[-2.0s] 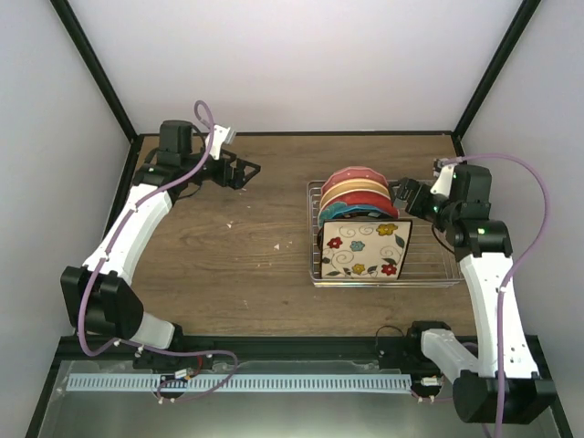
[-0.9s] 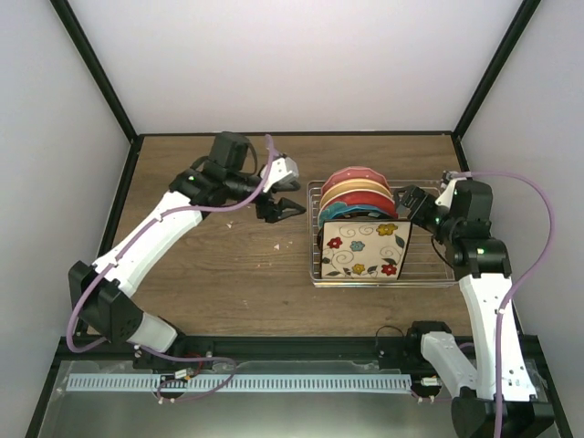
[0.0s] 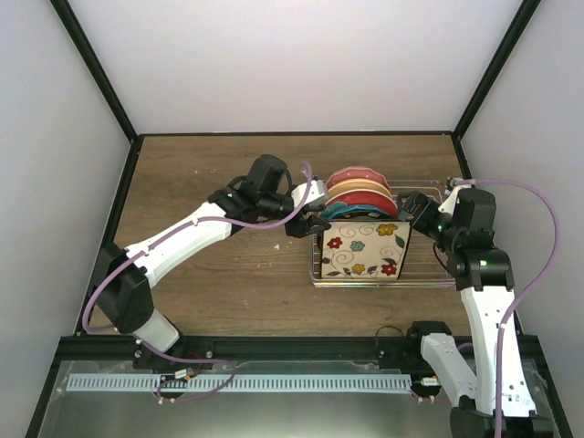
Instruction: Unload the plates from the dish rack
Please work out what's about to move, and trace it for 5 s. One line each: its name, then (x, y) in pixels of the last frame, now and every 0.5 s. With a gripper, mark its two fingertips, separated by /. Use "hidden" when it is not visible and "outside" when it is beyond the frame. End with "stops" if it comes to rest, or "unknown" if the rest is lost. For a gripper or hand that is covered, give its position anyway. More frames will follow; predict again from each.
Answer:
square cream floral plate: (365, 249) (365, 249) (365, 249) (365, 249) (362, 250) (360, 249) (364, 239) (370, 234) (320, 190) (251, 151) (207, 149)
robot's left gripper: (325, 209)/(330, 227) (333, 219)/(336, 235) (336, 224)/(339, 234) (342, 226)/(343, 230) (341, 226)/(342, 228) (340, 223)/(341, 226) (344, 211)/(345, 213) (340, 203)/(341, 206) (288, 131)/(290, 132) (208, 120)/(209, 119) (169, 162)/(170, 160)
robot's right gripper: (399, 196)/(429, 212) (399, 197)/(429, 213) (399, 202)/(428, 218) (401, 204)/(430, 221) (403, 207)/(432, 225) (403, 207)/(432, 225) (409, 206)/(438, 225) (431, 199)/(461, 220) (437, 197)/(467, 218) (428, 187)/(458, 207) (415, 172)/(445, 190)

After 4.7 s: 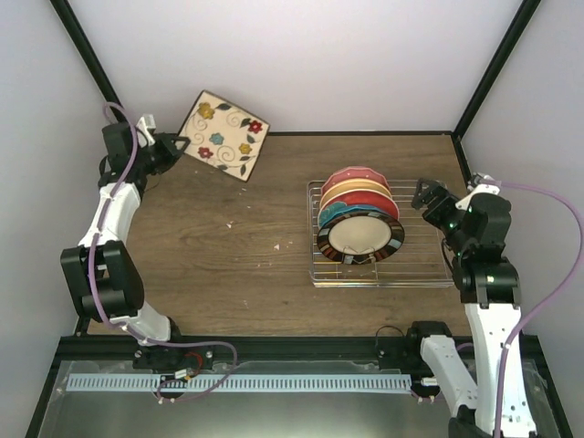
square cream floral plate: (224, 136) (196, 158) (188, 169) (185, 175) (184, 178) stops
robot's left gripper: (187, 140)/(188, 138) (160, 169)/(160, 167) (160, 179)/(160, 177) (155, 188)/(160, 176) (157, 203)/(167, 181) (147, 207)/(159, 182) (128, 194)/(143, 169) (293, 136)/(306, 152) (337, 194)/(339, 217) (343, 205)/(344, 227) (348, 216)/(348, 221)
robot's right gripper: (421, 180)/(451, 199) (415, 170)/(445, 188) (418, 168)/(449, 186) (421, 170)/(451, 189) (422, 175)/(452, 195) (420, 179)/(450, 199) (421, 181)/(451, 201) (421, 181)/(451, 201) (427, 189)/(458, 209) (431, 198)/(462, 219) (442, 205)/(475, 229)

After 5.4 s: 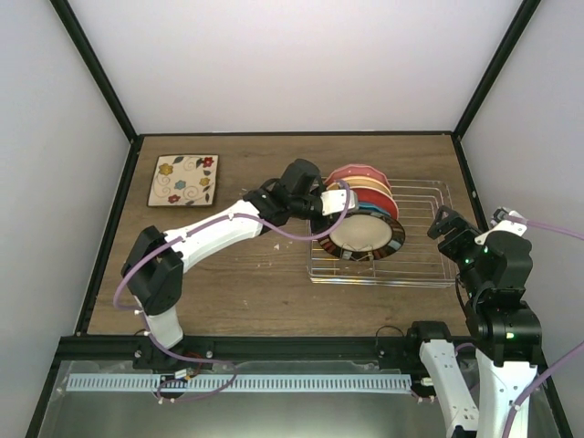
cream plate with dark striped rim: (360, 235) (345, 175) (292, 117) (260, 151) (261, 179) (260, 189) stops
robot's left gripper: (350, 213)/(350, 215) (348, 174)/(348, 176) (226, 81)/(227, 81) (232, 161)/(233, 160) (233, 179)/(234, 178) (230, 187)/(237, 179) (228, 188)/(243, 172) (223, 177)/(242, 163) (223, 144)/(247, 139) (340, 167)/(345, 187) (356, 198)/(357, 218)
robot's right gripper: (443, 207)/(476, 231) (442, 205)/(474, 228) (433, 198)/(465, 220) (430, 196)/(464, 216) (433, 197)/(467, 218) (436, 198)/(471, 219) stops

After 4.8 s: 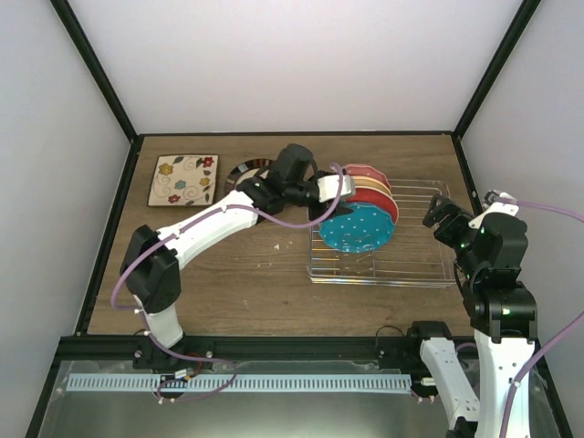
blue polka-dot plate: (357, 227) (357, 227) (357, 227) (357, 225) (373, 199) (272, 115) (226, 190) (242, 235) (247, 254) (250, 258) (250, 263)
robot's left gripper: (349, 191)/(352, 211) (357, 201)/(358, 221) (359, 206)/(360, 213) (360, 201)/(362, 207) (369, 169)/(371, 176) (245, 93)/(250, 95) (194, 187)/(198, 184) (218, 228)/(222, 225) (224, 248)/(228, 246) (226, 249)/(235, 243) (214, 252)/(237, 237)
robot's right gripper: (436, 196)/(471, 216) (439, 201)/(475, 222) (443, 207)/(480, 228) (443, 206)/(480, 228) (441, 205)/(478, 227) (428, 196)/(464, 214) (413, 187)/(449, 200) (412, 184)/(448, 196) (412, 185)/(449, 196) (415, 186)/(453, 198) (417, 187)/(455, 199)

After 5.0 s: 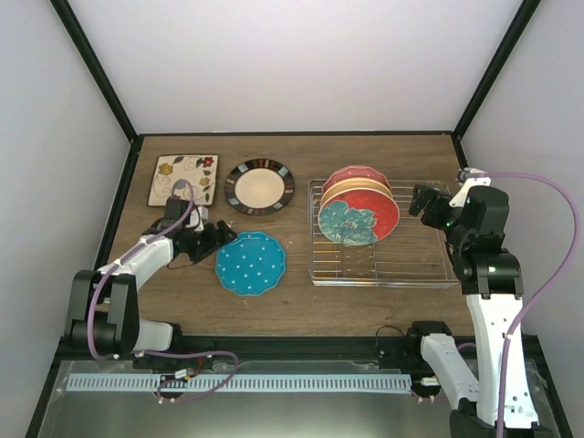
red plate with teal flower: (359, 216) (359, 216) (359, 216) (359, 216) (360, 217) (360, 213) (331, 143) (243, 93) (209, 163) (249, 172) (261, 175)
robot's left gripper: (213, 250)/(237, 236) (263, 132)/(285, 142) (340, 169)/(347, 193) (344, 183)/(349, 205) (350, 195)/(351, 198) (352, 193)/(352, 195) (344, 129)/(346, 132) (175, 96)/(177, 95) (180, 166)/(181, 164) (223, 171)/(224, 170) (235, 172)/(237, 169)
robot's right gripper: (417, 187)/(455, 199) (418, 187)/(456, 199) (428, 195)/(468, 209) (433, 196)/(473, 212) (436, 199)/(477, 216) (436, 199)/(477, 216) (437, 198)/(477, 215) (427, 189)/(465, 204) (419, 183)/(456, 197) (422, 187)/(460, 201) (432, 196)/(472, 212)

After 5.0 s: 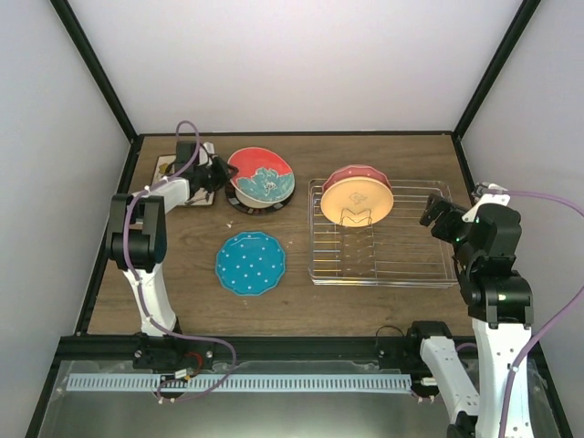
yellow-orange plate: (357, 202) (357, 202) (357, 202) (357, 202) (357, 202) (357, 202) (357, 202) (357, 202) (356, 201) (362, 183) (348, 120)
robot's left gripper: (235, 171)/(237, 169) (232, 176)/(242, 166) (231, 187)/(248, 172) (228, 192)/(250, 179) (213, 186)/(239, 177) (307, 107)/(324, 122) (353, 165)/(357, 183) (356, 172)/(358, 187) (354, 175)/(354, 178) (356, 159)/(357, 162) (324, 100)/(325, 101)

